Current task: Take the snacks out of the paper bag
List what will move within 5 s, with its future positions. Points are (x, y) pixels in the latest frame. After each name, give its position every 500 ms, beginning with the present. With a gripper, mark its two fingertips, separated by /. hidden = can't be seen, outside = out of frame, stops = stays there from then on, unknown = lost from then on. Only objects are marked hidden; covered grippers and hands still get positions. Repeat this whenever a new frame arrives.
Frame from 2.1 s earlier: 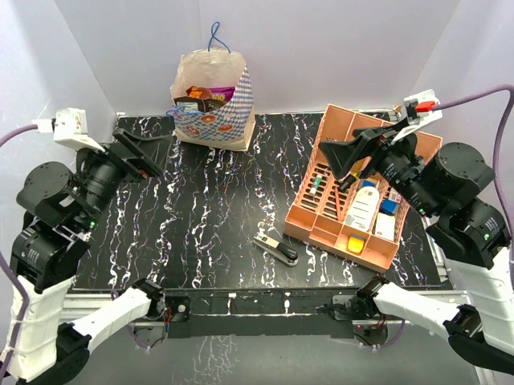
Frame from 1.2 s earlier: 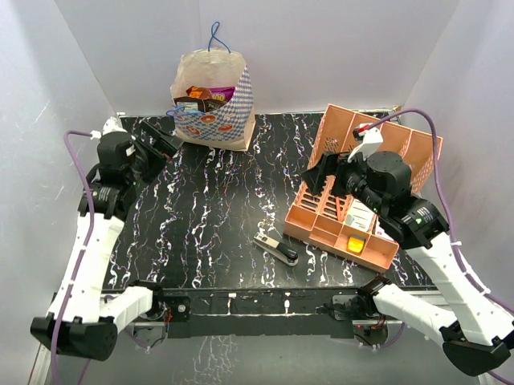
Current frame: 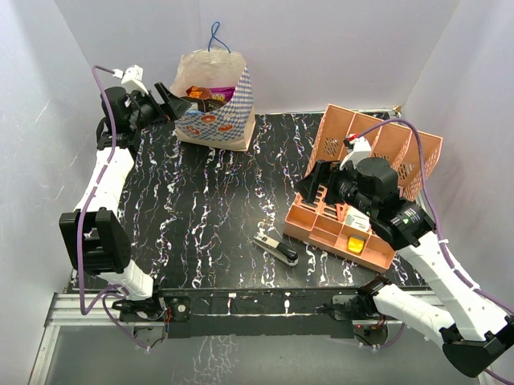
blue checkered paper bag: (214, 103) (215, 103) (213, 108) (208, 124) (209, 142) stops
brown potato chip bag: (201, 108) (201, 109) (203, 118) (208, 137) (225, 152) (229, 156) stops
red Doritos bag: (198, 95) (198, 95) (195, 104) (190, 126) (199, 148) (202, 152) stops
purple snack packet: (221, 95) (220, 95) (216, 101) (208, 117) (203, 133) stops
robot's left gripper: (170, 109)/(188, 103) (178, 115)/(181, 114) (182, 125)/(182, 124) (206, 148)/(206, 147) (241, 169)/(242, 168) (231, 172)/(235, 166) (190, 170)/(210, 159) (165, 166)/(192, 154) (157, 169)/(186, 157) (150, 170)/(180, 159) (166, 141)/(200, 133)
robot's right gripper: (295, 183)/(322, 181) (294, 181)/(321, 180) (289, 181)/(314, 180) (252, 187)/(274, 187) (237, 165)/(251, 177) (235, 153)/(240, 176) (226, 150)/(229, 172) (227, 133)/(230, 154) (223, 119)/(232, 138) (212, 140)/(236, 148) (210, 170)/(236, 152)

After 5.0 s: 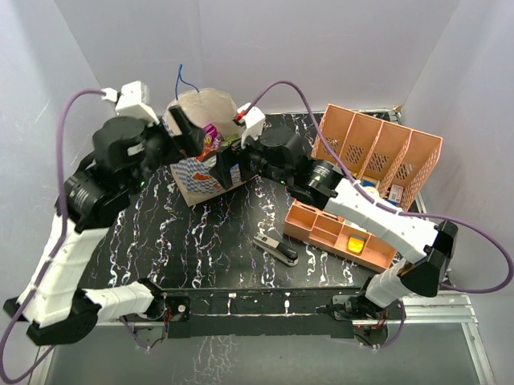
blue checkered paper bag: (209, 146) (209, 146) (212, 149) (215, 153) (215, 153) (216, 154) (197, 157) (181, 185) (177, 194) stops
brown potato chip bag: (226, 158) (226, 158) (236, 158) (247, 158) (247, 158) (247, 160) (218, 181) (204, 214) (203, 223) stops
red Doritos bag: (202, 152) (202, 152) (212, 156) (223, 160) (223, 161) (222, 162) (189, 168) (167, 199) (162, 210) stops
purple snack packet: (202, 137) (202, 137) (206, 140) (208, 144) (208, 144) (210, 144) (190, 146) (171, 170) (166, 179) stops
orange Fox's candy packet: hidden hidden hidden hidden hidden hidden (210, 171) (200, 195) (199, 203) stops
robot's left gripper: (167, 139)/(202, 131) (161, 109)/(198, 99) (149, 102)/(174, 89) (156, 103)/(169, 97) (169, 100)/(179, 95) (178, 79)/(179, 79) (157, 80)/(158, 80) (136, 114)/(137, 113) (134, 125)/(135, 124) (134, 125)/(135, 124) (137, 128)/(138, 127)
robot's right gripper: (209, 171)/(235, 153) (221, 175)/(234, 168) (250, 169)/(253, 167) (258, 171)/(260, 170) (255, 172)/(257, 171) (251, 177)/(253, 176) (211, 203)/(212, 201) (188, 244)/(189, 242) (199, 250)/(206, 234) (214, 224)/(229, 189) (212, 224)/(204, 193)

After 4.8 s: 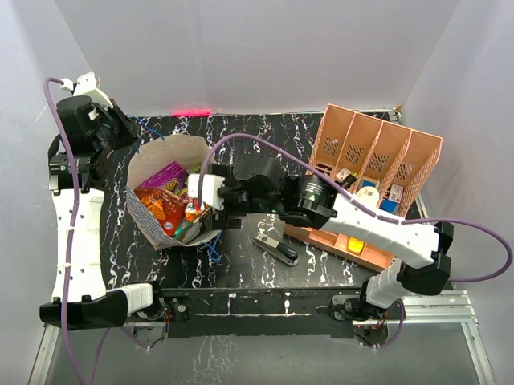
brown potato chip bag: (202, 221) (200, 220) (198, 219) (194, 209) (179, 162) (258, 153) (249, 111) (255, 141) (251, 170) (251, 180) (252, 179)
red Doritos bag: (161, 209) (159, 209) (158, 209) (157, 210) (158, 212) (155, 210) (153, 212) (150, 210) (154, 213) stops
robot's left gripper: (135, 126)/(137, 125) (138, 128)/(139, 128) (137, 130)/(138, 130) (130, 134)/(132, 133) (126, 135)/(127, 134) (112, 138)/(114, 137) (105, 141)/(106, 140) (115, 149)/(116, 148) (117, 143)/(118, 142) (121, 146)/(122, 145) (124, 147)/(125, 147)
robot's right gripper: (210, 216)/(212, 183) (204, 225)/(195, 207) (197, 222)/(195, 219) (179, 200)/(178, 198) (185, 126)/(186, 122) (246, 103)/(248, 100) (258, 91)/(260, 89) (253, 134)/(253, 132) (244, 178)/(245, 176) (248, 199)/(253, 188) (251, 194)/(263, 176)

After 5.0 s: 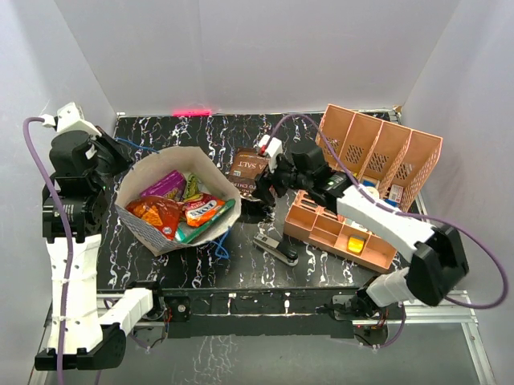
blue checkered paper bag: (177, 200) (180, 202) (180, 202) (180, 204) (180, 204) (182, 204) (182, 205) (180, 203) (179, 208) (178, 211) (178, 212)
brown potato chip bag: (252, 179) (253, 179) (253, 179) (253, 179) (253, 179) (253, 179) (253, 179) (253, 179) (253, 179) (252, 180) (248, 189)
green snack bag: (208, 221) (205, 232) (205, 232) hidden hidden (193, 230) (181, 209) (253, 138) (264, 126) (270, 127) (262, 156)
red Doritos bag: (156, 215) (161, 217) (165, 217) (166, 217) (165, 218) (159, 220) (157, 218) (159, 217) (163, 217) stops
purple snack packet: (165, 187) (168, 188) (169, 188) (169, 189) (170, 190) (174, 192) (174, 196) (180, 197) stops
orange Fox's candy packet: (202, 209) (202, 211) (202, 211) (202, 213) (202, 213) hidden (203, 221) (203, 225) (204, 228) stops
teal snack packet: (179, 232) (181, 237) (181, 237) hidden hidden (178, 242) stops
robot's left gripper: (124, 147)/(125, 146) (136, 142)/(137, 141) (140, 142)/(141, 141) (141, 142)/(143, 141) (139, 143)/(141, 142) (136, 143)/(137, 142) (134, 142)/(136, 142) (127, 142)/(128, 142) (113, 134)/(115, 133) (112, 134)/(114, 133) (120, 137)/(121, 137)
robot's right gripper: (251, 193)/(263, 176) (216, 232)/(214, 204) (216, 238)/(209, 220) (214, 234)/(209, 226) (207, 225)/(206, 223) (194, 202)/(193, 200) (183, 175)/(184, 172) (255, 93)/(257, 90) (276, 89)/(278, 87) (270, 97)/(272, 96) (260, 157)/(261, 155)

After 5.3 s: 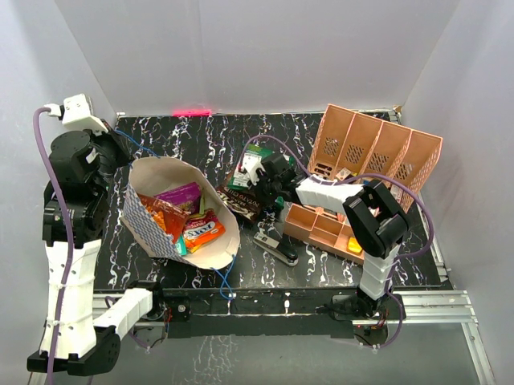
blue checkered paper bag: (178, 213) (178, 213) (178, 212) (178, 212) (178, 211) (178, 209) (181, 214) (185, 218) (185, 220) stops
brown potato chip bag: (245, 194) (244, 193) (243, 196) (248, 191) (258, 180) (266, 174) (268, 171) (271, 166) stops
green snack bag: (257, 175) (254, 174) (245, 184) (248, 184) (261, 175) (267, 171) stops
red Doritos bag: (164, 217) (162, 217) (161, 217) (160, 217) (159, 217) (157, 218) (157, 222) (158, 224) (161, 225) stops
robot's left gripper: (120, 136)/(122, 136) (118, 137)/(119, 137) (117, 138)/(118, 138) (116, 139)/(118, 138) (119, 139)/(121, 138) (128, 146)/(130, 146) (139, 162)/(140, 162) (146, 182)/(147, 181) (149, 172)/(150, 171) (149, 174)/(150, 174) (150, 176)/(151, 176)
robot's right gripper: (256, 198)/(257, 197) (245, 183)/(246, 182) (229, 199)/(231, 198) (232, 204)/(236, 202) (264, 179)/(271, 175) (250, 191)/(263, 184) (253, 196)/(266, 191) (258, 185)/(273, 176) (200, 229)/(210, 206) (181, 234)/(198, 219) (170, 231)/(189, 214)

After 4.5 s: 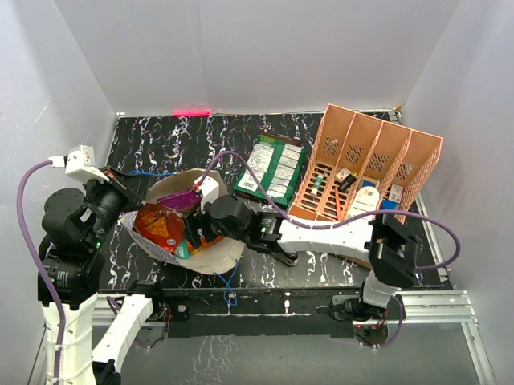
red Doritos bag: (161, 227) (161, 227) (157, 227) (165, 223) (189, 216) (204, 188) (223, 153) (254, 151) (281, 147) (295, 149) (280, 160)
teal snack packet: (179, 247) (179, 248) (178, 246) (167, 239) (167, 236) stops
robot's left gripper: (149, 174)/(150, 174) (150, 176)/(151, 176) (147, 177)/(148, 176) (138, 177)/(139, 177) (135, 177)/(136, 176) (132, 181)/(133, 180) (128, 182)/(129, 181) stops
robot's right gripper: (181, 234)/(199, 219) (169, 231)/(189, 215) (169, 232)/(173, 228) (172, 218)/(173, 216) (194, 204)/(195, 202) (204, 192)/(205, 189) (221, 119)/(223, 116) (249, 114)/(251, 113) (272, 124)/(273, 122) (292, 113)/(293, 111) (254, 184)/(254, 182)

